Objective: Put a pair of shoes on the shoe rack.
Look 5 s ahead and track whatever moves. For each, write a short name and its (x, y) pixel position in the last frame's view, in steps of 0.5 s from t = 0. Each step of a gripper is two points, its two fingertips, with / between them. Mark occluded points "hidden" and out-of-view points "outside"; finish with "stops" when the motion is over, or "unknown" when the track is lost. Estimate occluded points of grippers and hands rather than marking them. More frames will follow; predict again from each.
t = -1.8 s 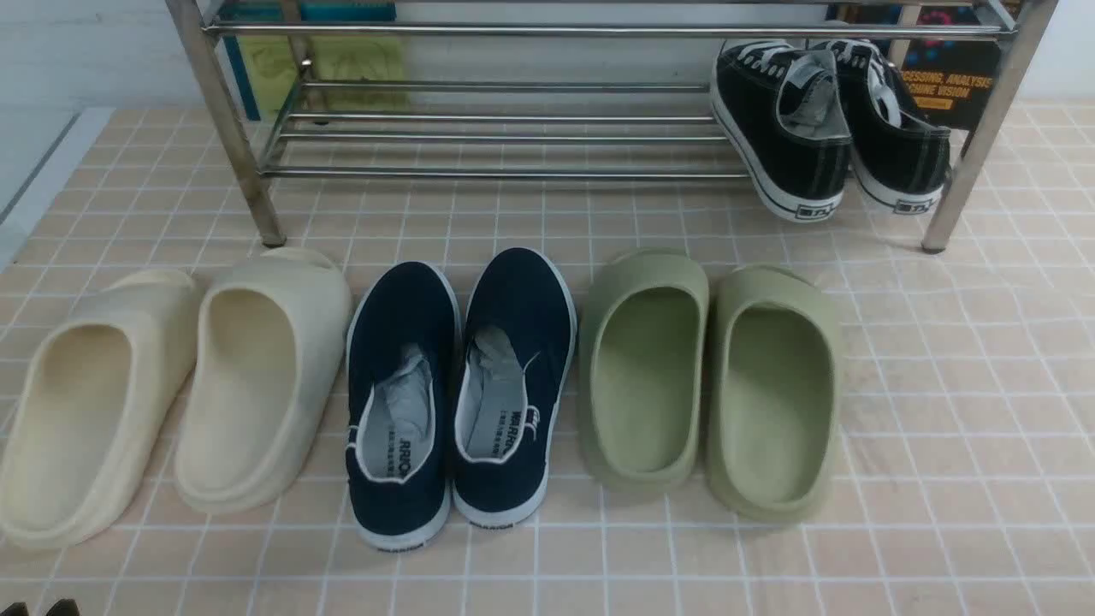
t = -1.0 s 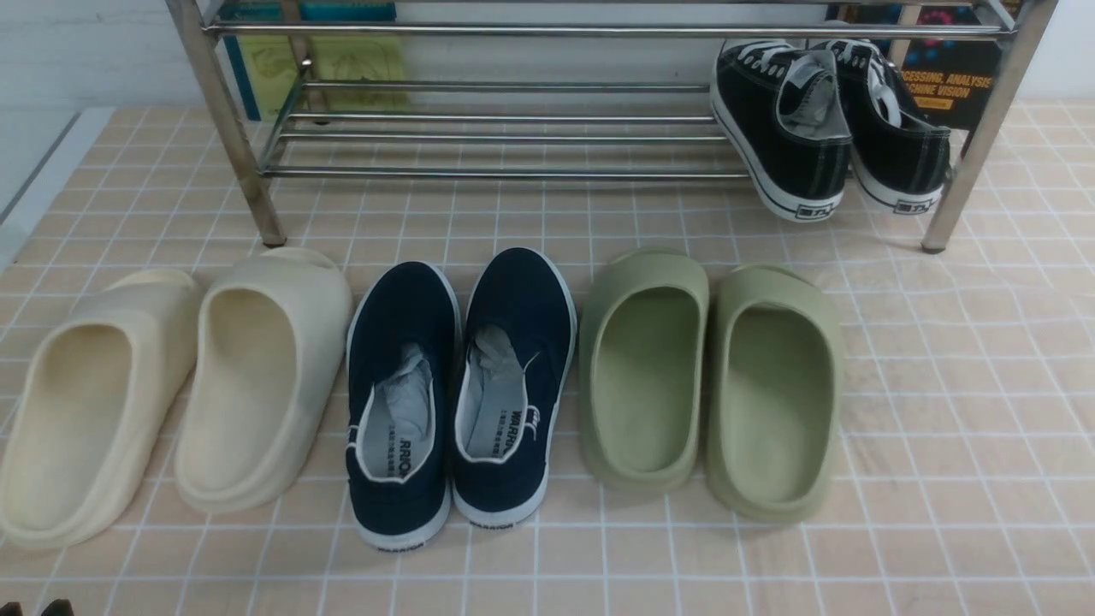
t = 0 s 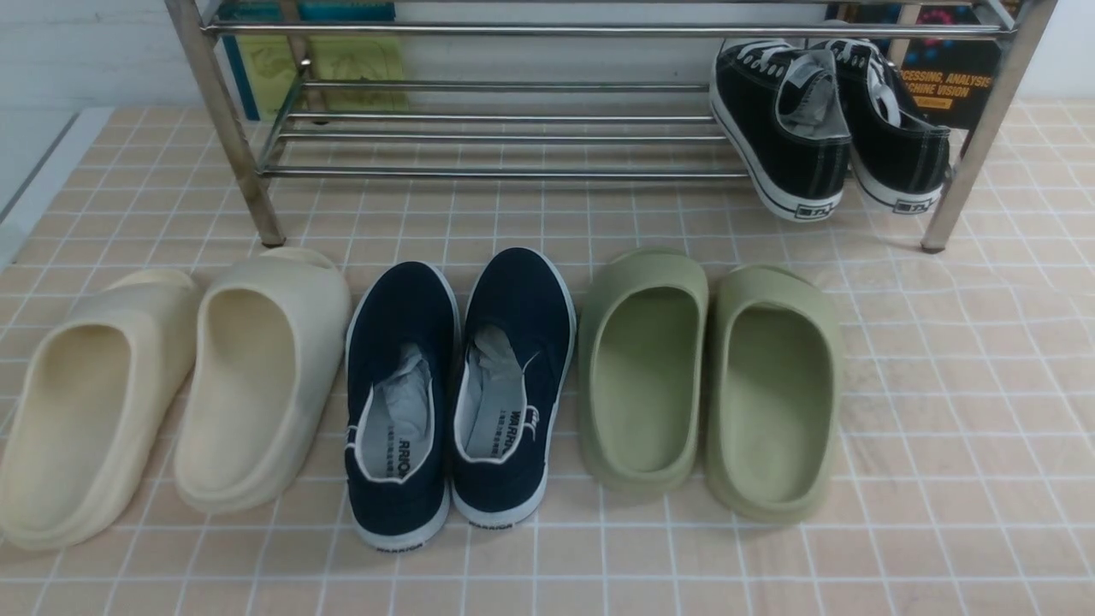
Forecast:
navy slip-on shoe: (404, 404) (404, 404) (403, 406) (405, 383) (419, 263) (433, 144) (437, 123) stops
navy slip-on shoe: (513, 387) (513, 387) (513, 387) (513, 387) (511, 386) (509, 385) (508, 385) (508, 385) (510, 367) (516, 277) (523, 187)
robot's left gripper: outside outside (253, 376)/(318, 389) (362, 412)/(400, 417) (382, 335)/(389, 335) (420, 127)/(426, 126) (414, 98)/(437, 94) (393, 141)/(452, 155) (468, 367)/(514, 385) (509, 213)/(514, 214) (531, 119)/(536, 118)

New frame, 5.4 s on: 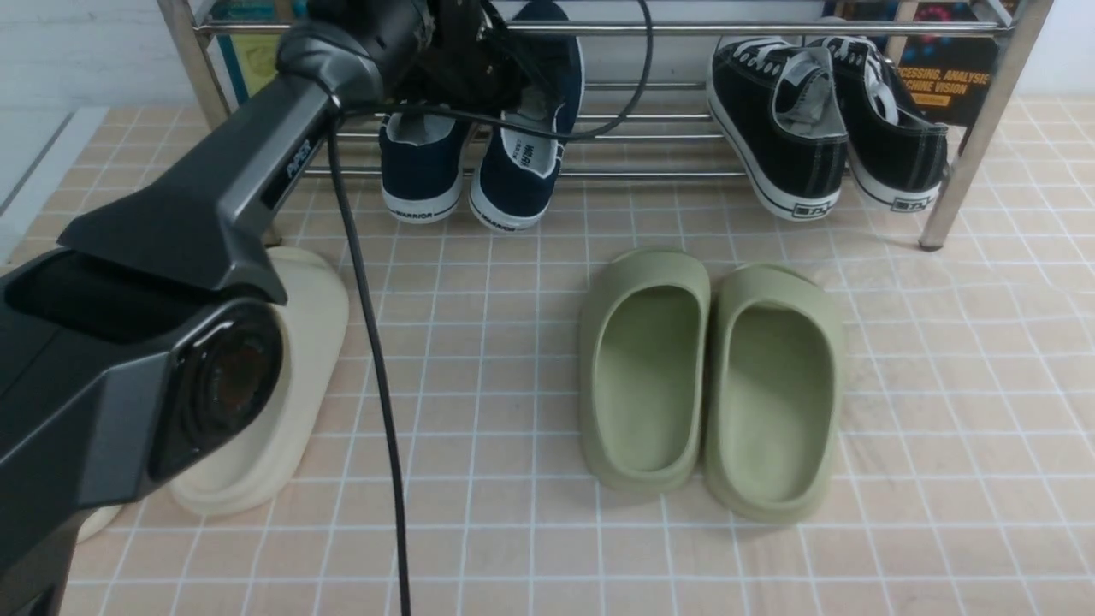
robot's left gripper: (530, 85)/(541, 84) (501, 65)/(548, 64) (531, 117)/(558, 117) (543, 102)/(549, 101) (522, 91)/(563, 85) (538, 108)/(543, 108) (527, 108)/(560, 105) (452, 11)/(466, 14) (460, 187)/(461, 188) (502, 183)/(503, 184) (559, 150)/(561, 150)

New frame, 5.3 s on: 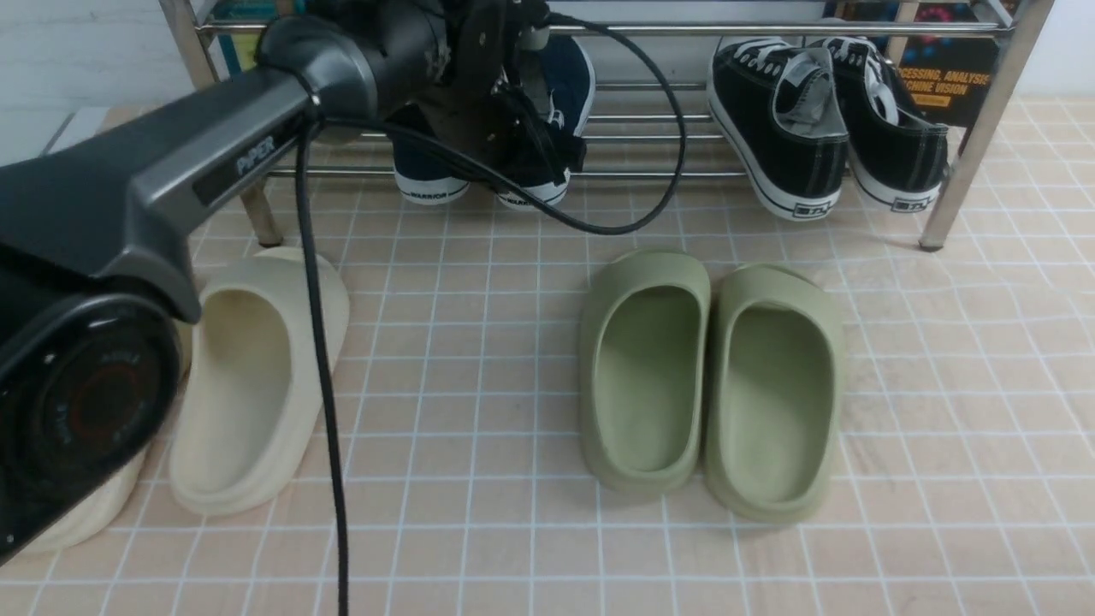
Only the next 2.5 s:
robot's left gripper: (538, 160)/(540, 160) (444, 100)/(448, 101) (221, 286)/(225, 288) (141, 484)/(147, 486) (65, 585)/(71, 586) (78, 600)/(86, 601)

